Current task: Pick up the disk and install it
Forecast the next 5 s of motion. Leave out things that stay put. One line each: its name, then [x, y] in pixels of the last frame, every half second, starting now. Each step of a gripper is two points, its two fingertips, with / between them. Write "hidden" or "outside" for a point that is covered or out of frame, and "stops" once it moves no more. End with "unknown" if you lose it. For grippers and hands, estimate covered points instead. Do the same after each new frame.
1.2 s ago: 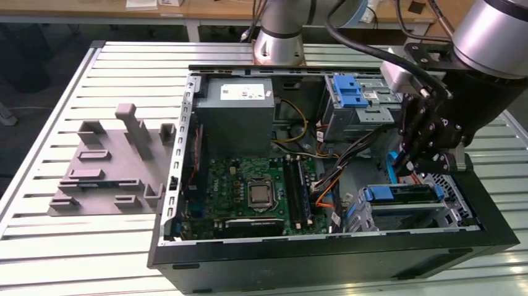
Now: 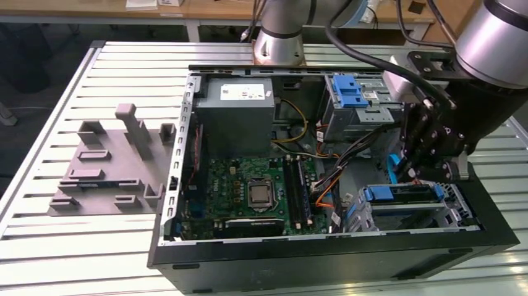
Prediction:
black robot gripper: [398, 181]/[396, 177] [398, 184]/[397, 180] [398, 187]/[397, 183] [398, 190]/[397, 186] [398, 191]/[397, 187] stops

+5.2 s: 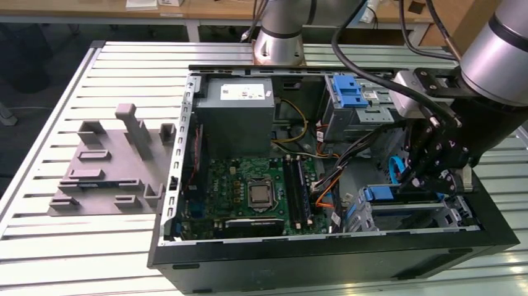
black robot gripper: [398, 195]/[397, 191] [398, 195]/[396, 191] [397, 196]/[396, 192] [397, 196]/[395, 192] [396, 196]/[395, 192] [398, 196]/[396, 192] [400, 196]/[398, 192] [403, 192]/[401, 188] [405, 188]/[403, 184] [407, 187]/[404, 181] [408, 186]/[405, 178]

